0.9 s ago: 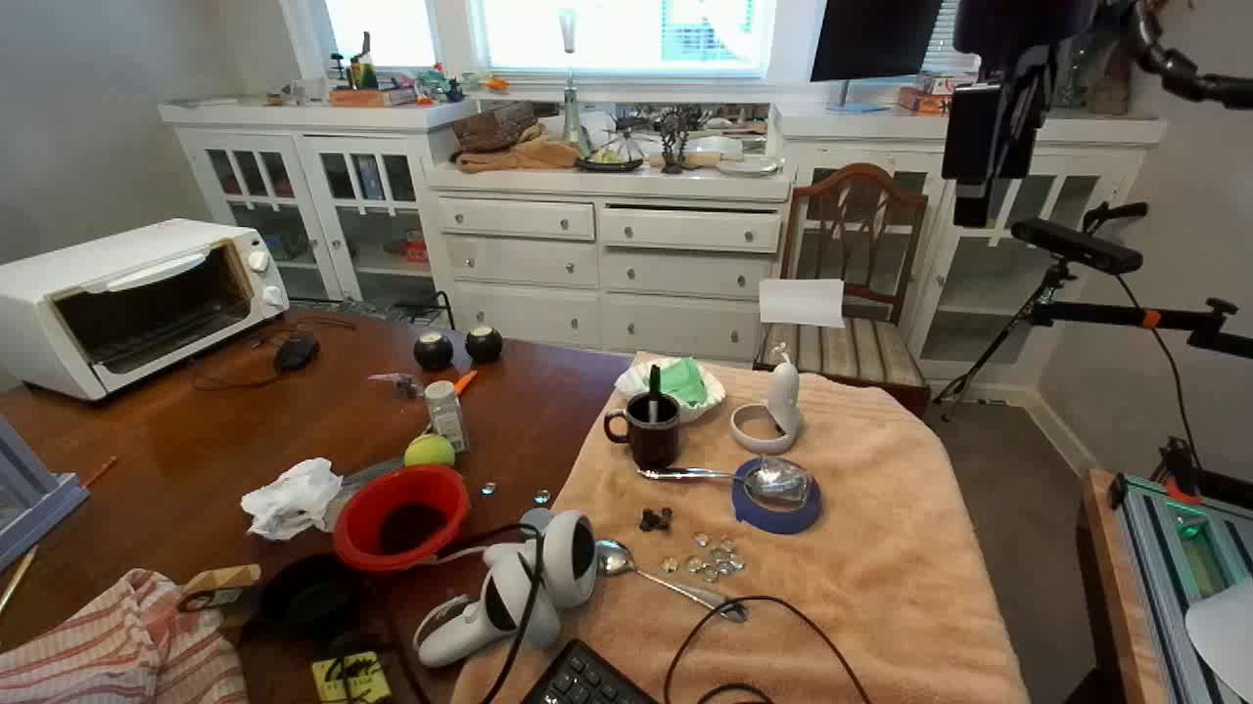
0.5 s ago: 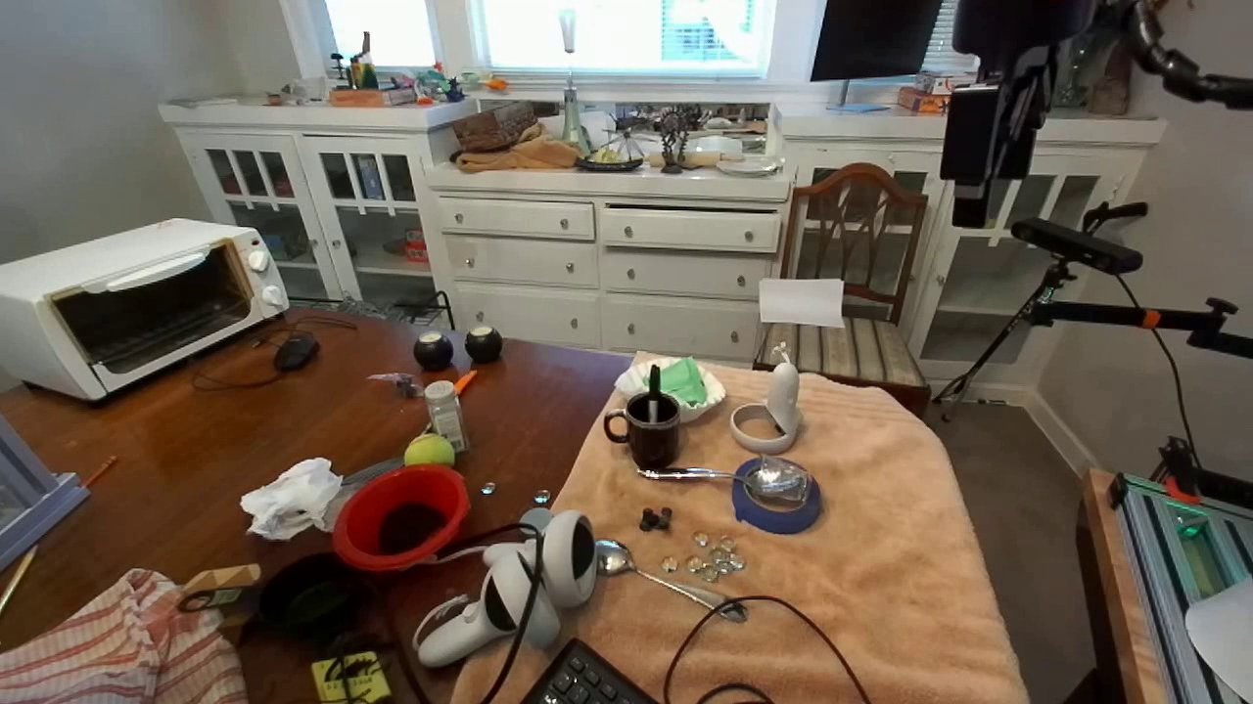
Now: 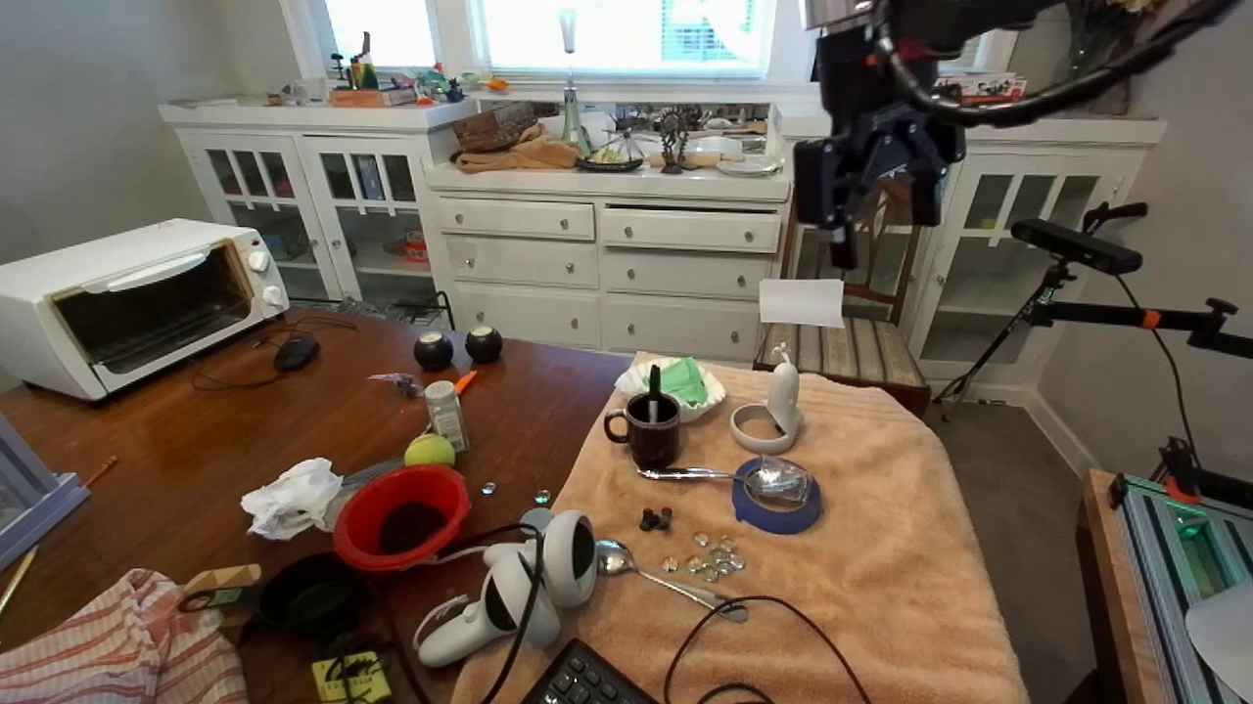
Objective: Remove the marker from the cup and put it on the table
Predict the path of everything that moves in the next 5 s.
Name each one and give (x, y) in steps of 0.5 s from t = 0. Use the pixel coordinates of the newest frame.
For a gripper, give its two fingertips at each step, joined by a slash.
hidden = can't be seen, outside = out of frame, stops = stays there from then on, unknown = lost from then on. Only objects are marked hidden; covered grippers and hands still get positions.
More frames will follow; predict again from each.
grey marker with black cap: (654, 409) (654, 409) (654, 409) (654, 409) (654, 409) (654, 409) (654, 409) (654, 409) (655, 409) (653, 400) (652, 368)
gripper: (924, 223)/(851, 264) (768, 277)/(686, 295) (681, 313)/(613, 308) (664, 328)/(602, 317) (678, 327)/(619, 317) (688, 347)/(629, 339) (686, 365)/(636, 360) (672, 374)/(646, 371) (665, 375)/(655, 374) (662, 369)/(654, 368) (660, 329)/(652, 329)

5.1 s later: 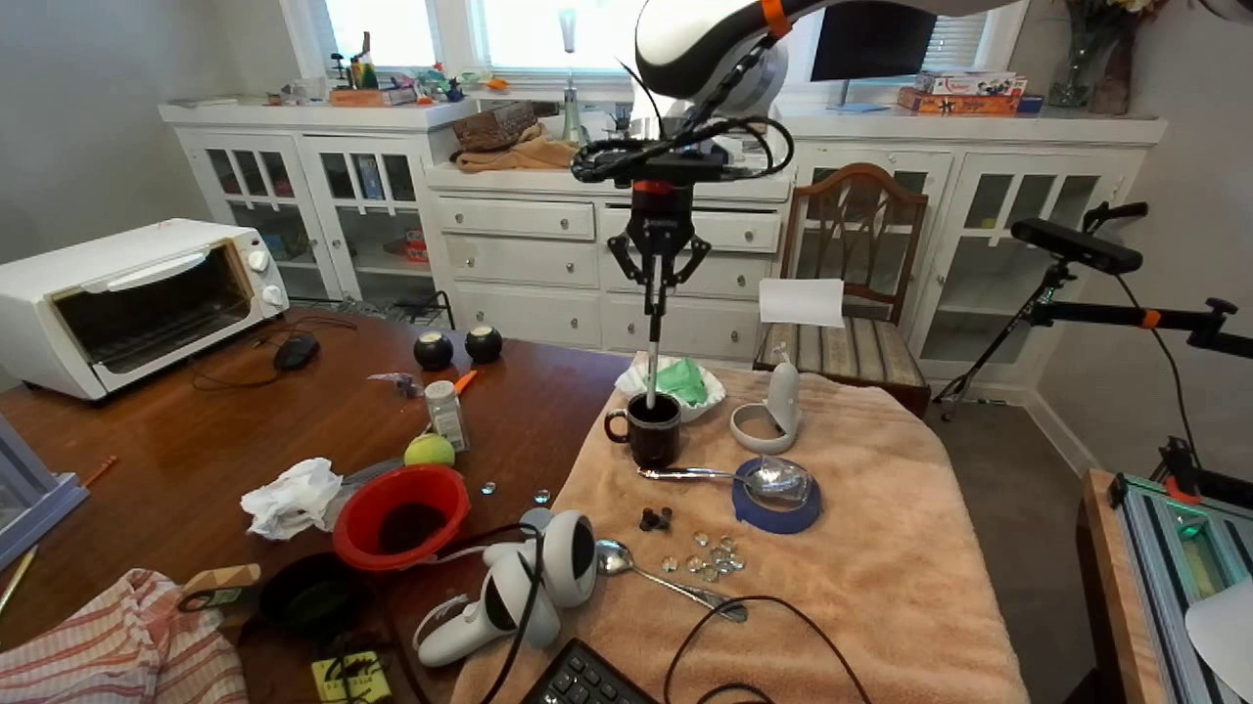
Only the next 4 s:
grey marker with black cap: (652, 358) (622, 336) (550, 366) (529, 392) (537, 402) (554, 409) stops
gripper: (662, 315)/(654, 314) (639, 294)/(630, 293) (575, 335)/(569, 331) (553, 367)/(547, 362) (563, 378)/(557, 373) (583, 387)/(577, 384) (583, 383)/(570, 375) (598, 338)/(553, 319) (660, 277)/(604, 266)

